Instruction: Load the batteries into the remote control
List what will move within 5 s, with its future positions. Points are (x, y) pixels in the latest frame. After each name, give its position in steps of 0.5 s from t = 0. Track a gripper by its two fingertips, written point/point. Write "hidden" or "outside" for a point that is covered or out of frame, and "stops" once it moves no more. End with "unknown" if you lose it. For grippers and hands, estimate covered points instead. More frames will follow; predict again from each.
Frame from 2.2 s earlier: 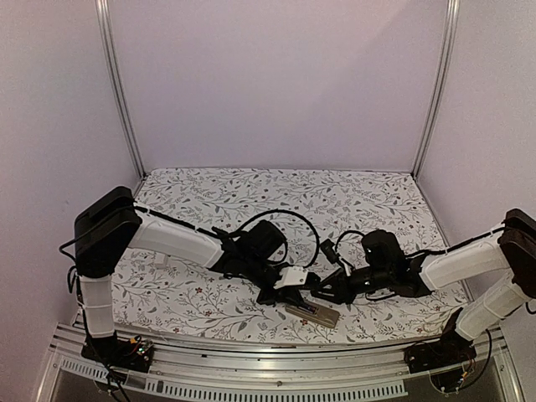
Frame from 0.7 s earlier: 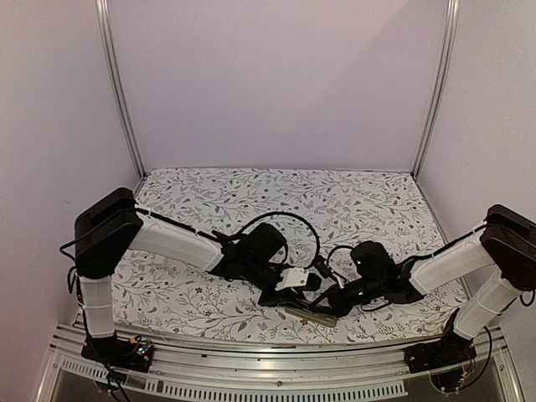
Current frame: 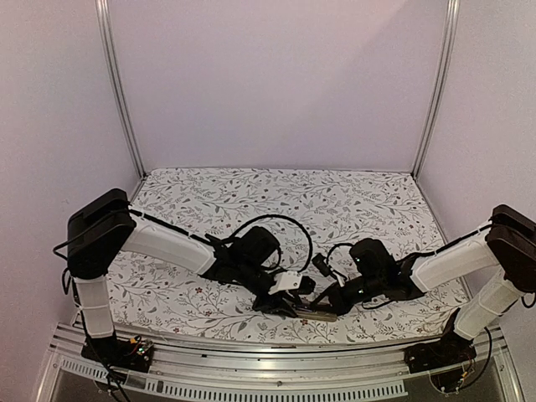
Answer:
robot's left gripper: (300, 303)/(296, 316) (297, 292)/(293, 305) (285, 299)/(284, 303) (292, 296)/(292, 299) (295, 301)/(294, 303) (297, 303)/(296, 305) (297, 304)/(297, 305) (303, 306)/(303, 306) (308, 307)/(308, 307) (300, 286)/(300, 287) (233, 212)/(244, 223)
robot's right gripper: (312, 306)/(312, 305) (311, 301)/(312, 300) (319, 292)/(328, 291) (331, 306)/(342, 307) (329, 310)/(339, 312) (330, 311)/(338, 312) (329, 310)/(338, 312) (328, 311)/(337, 312) (329, 308)/(338, 310) (328, 293)/(336, 293) (299, 300)/(299, 300)

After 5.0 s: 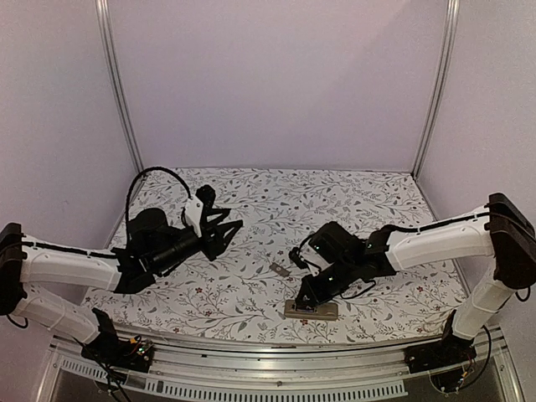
grey battery cover: (280, 270) (280, 270) (280, 270) (280, 270) (280, 270) (281, 271) (284, 272) (284, 272) (284, 271) (283, 256) (286, 241)
robot's left gripper: (230, 211)/(241, 222) (216, 208)/(230, 216) (211, 205)/(226, 213) (197, 201)/(217, 207) (197, 203)/(217, 209) (195, 203)/(215, 209) (195, 204)/(215, 209) (194, 203)/(215, 209) (196, 204)/(216, 210) (203, 197)/(221, 209) (273, 204)/(272, 238)
robot's right gripper: (298, 302)/(298, 302) (299, 309)/(299, 309) (273, 268)/(281, 264) (275, 261)/(289, 252) (280, 278)/(283, 261) (289, 277)/(283, 263) (291, 279)/(286, 271) (289, 275)/(288, 273) (290, 276)/(290, 276) (285, 259)/(285, 258) (295, 251)/(294, 251)

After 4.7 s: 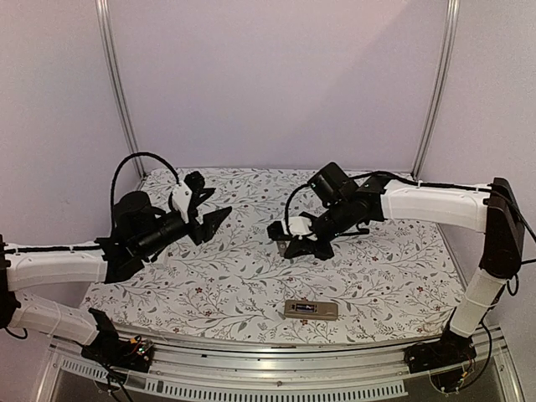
grey battery cover: (282, 247) (287, 241) (289, 240) (288, 241) (287, 244) (286, 249) hidden (257, 186) (249, 178) (246, 177) (243, 177)
robot's left gripper: (216, 191)/(232, 210) (281, 235)/(274, 266) (287, 245)/(279, 268) (276, 237)/(269, 261) (289, 237)/(285, 252) (287, 251)/(287, 251) (279, 230)/(279, 230) (255, 187)/(255, 187) (243, 175)/(243, 175) (245, 179)/(245, 179) (241, 179)/(241, 179)
robot's right gripper: (288, 256)/(287, 255) (296, 252)/(296, 252) (297, 252)/(297, 252) (296, 252)/(296, 252) (295, 254)/(295, 254) (295, 253)/(294, 253) (301, 231)/(303, 201) (280, 185)/(298, 173) (258, 196)/(276, 175) (246, 191)/(259, 175) (244, 187)/(250, 180)

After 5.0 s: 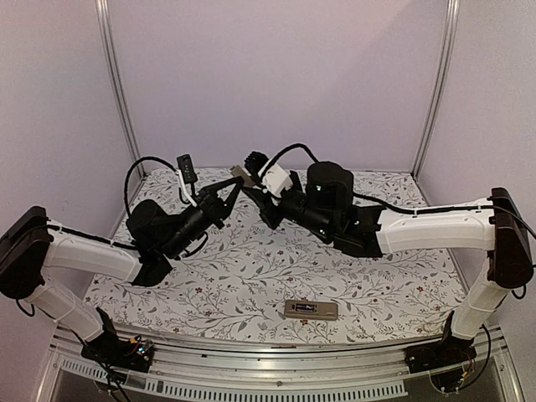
grey battery cover: (243, 177) (267, 183) (316, 196) (328, 203) (328, 209) (321, 224) (313, 241) (303, 279) (298, 296) stops
robot's left gripper: (241, 179)/(241, 179) (225, 178)/(240, 189) (298, 274)/(294, 309) (303, 298)/(296, 326) (301, 301)/(298, 318) (291, 284)/(286, 308) (264, 244)/(273, 262) (268, 264)/(275, 280) (270, 276)/(276, 292) (273, 277)/(278, 293) (271, 283)/(274, 300)
robot's right gripper: (244, 187)/(250, 180) (272, 192)/(277, 185) (328, 207)/(333, 203) (331, 217)/(336, 213) (332, 217)/(336, 213) (330, 221)/(334, 217) (314, 255)/(317, 250) (306, 300)/(308, 294) stops

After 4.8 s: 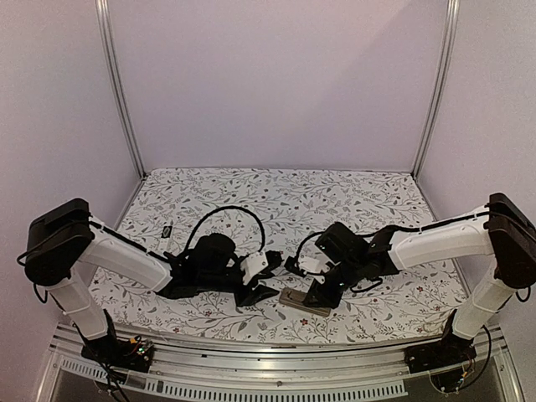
grey battery cover: (298, 296) (298, 296) (298, 296) (298, 296) (298, 296) (298, 296) (298, 296) (298, 297) (296, 302) (294, 312) (294, 312)
robot's left gripper: (273, 277)/(278, 293) (272, 284)/(274, 302) (281, 287)/(277, 312) (284, 291)/(279, 316) (285, 291)/(280, 316) (285, 291)/(280, 315) (285, 291)/(280, 315) (284, 290)/(280, 315) (283, 291)/(279, 316) (282, 290)/(279, 315) (252, 249)/(264, 275)
robot's right gripper: (306, 303)/(308, 298) (305, 302)/(308, 297) (307, 303)/(310, 297) (306, 303)/(309, 298) (306, 302)/(308, 297) (306, 302)/(309, 297) (306, 302)/(309, 297) (306, 302)/(308, 297) (305, 305)/(309, 296) (299, 297)/(305, 288) (296, 290)/(313, 284)

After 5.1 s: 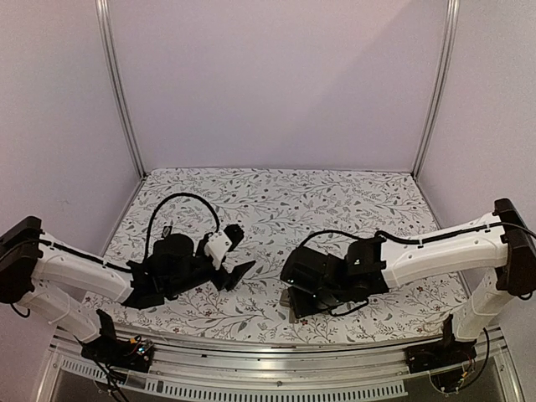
grey battery cover: (294, 312) hidden hidden hidden hidden hidden (290, 276) (295, 291) stops
robot's left gripper: (236, 239)/(254, 262) (218, 237)/(239, 256) (221, 242)/(241, 263) (225, 243)/(243, 265) (227, 244)/(245, 268) (226, 244)/(243, 268) (218, 244)/(236, 268) (231, 267)/(241, 295) (243, 285)/(245, 315) (239, 282)/(242, 314) (239, 282)/(242, 313)
robot's right gripper: (291, 304)/(311, 298) (283, 312)/(307, 309) (283, 315)/(306, 311) (289, 314)/(305, 311) (291, 311)/(299, 310) (288, 312)/(296, 309) (289, 286)/(293, 280) (301, 296)/(300, 289) (302, 295)/(302, 288) (299, 297)/(298, 291) (298, 300)/(298, 292)

